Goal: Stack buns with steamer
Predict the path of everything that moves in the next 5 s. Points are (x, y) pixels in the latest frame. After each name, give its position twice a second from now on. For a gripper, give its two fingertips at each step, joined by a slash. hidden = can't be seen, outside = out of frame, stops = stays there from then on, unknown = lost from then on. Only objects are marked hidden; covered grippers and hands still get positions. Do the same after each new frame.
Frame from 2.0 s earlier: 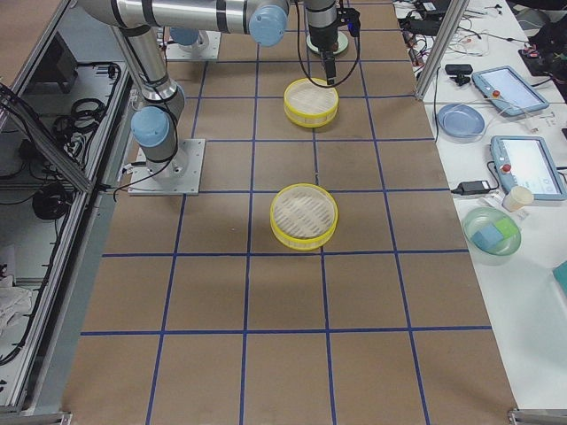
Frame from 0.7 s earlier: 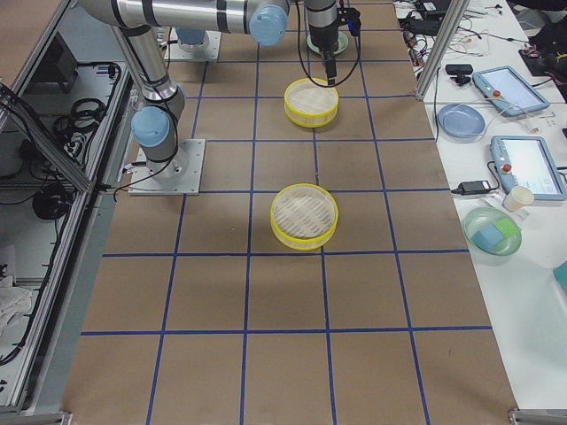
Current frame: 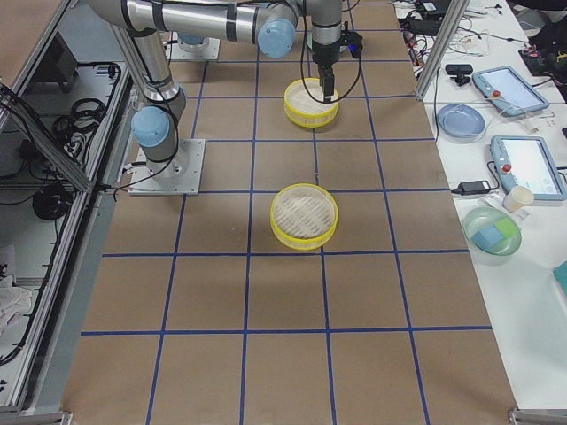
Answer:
yellow steamer tray: (304, 217) (304, 217) (304, 217) (304, 217) (304, 217) (304, 217) (303, 213) (302, 208) (304, 187) (311, 146) (317, 107)
white bun: hidden hidden (333, 35) (333, 35) (334, 36) (339, 46) (328, 62) (317, 78) (310, 87) hidden hidden
robot's left gripper: (333, 21)/(335, 30) (333, 26)/(335, 34) (330, 31)/(334, 39) (330, 35)/(332, 39) (334, 31)/(334, 32) (340, 45)/(340, 46) (323, 73)/(323, 73) (310, 82)/(311, 86) (309, 74)/(311, 86) (316, 60)/(318, 71) (330, 23)/(332, 33)
robot's right gripper: (323, 86)/(327, 103) (315, 112)/(318, 130) (308, 150)/(312, 170) (292, 191)/(293, 213) (292, 225)/(295, 248) (297, 239)/(299, 249) (301, 244)/(302, 247) (304, 242)/(305, 244) (313, 215)/(314, 218) (322, 171)/(322, 173) (319, 124)/(319, 125)

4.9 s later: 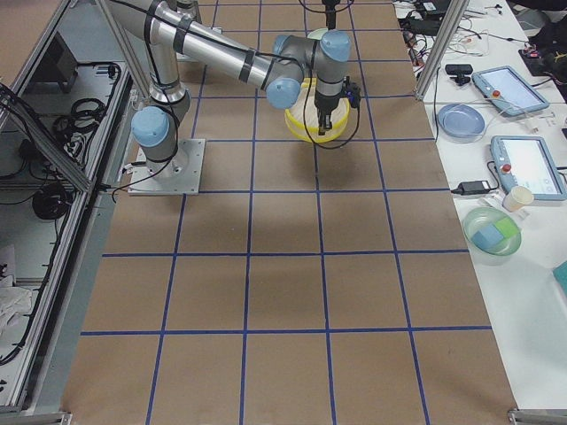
yellow steamer tray: (317, 113) (316, 94) (315, 93) stops
brown bun: hidden hidden hidden hidden hidden hidden hidden hidden (312, 55) (308, 65) (307, 71)
robot's left gripper: (329, 28)/(331, 38) (330, 22)/(331, 32) (331, 35)/(332, 44) (332, 40)/(333, 48) (332, 44)/(332, 48) (334, 40)/(334, 41) (331, 28)/(331, 29) (325, 35)/(325, 35) (312, 54)/(312, 55) (309, 67)/(309, 67) (309, 68)/(309, 73)
robot's right gripper: (321, 132)/(321, 134) (310, 104)/(310, 106) (310, 105)/(310, 106) (312, 105)/(312, 107) (312, 107)/(312, 108) (312, 109)/(312, 111) (314, 96)/(314, 110) (309, 61)/(308, 77) (301, 28)/(300, 45) (309, 39)/(306, 58) (328, 41)/(325, 61)

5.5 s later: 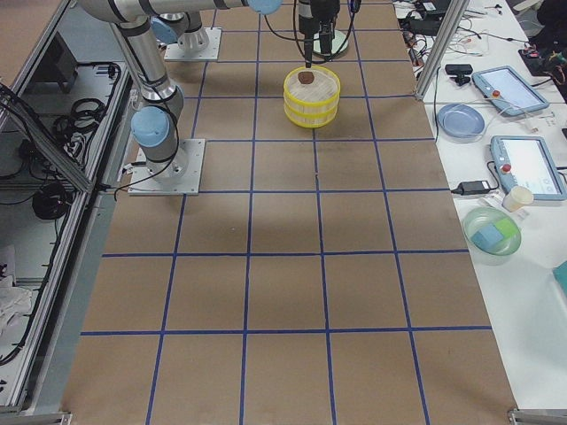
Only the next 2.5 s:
robot's left gripper: (310, 56)/(309, 67) (310, 39)/(309, 51) outside/(304, 7) outside outside outside

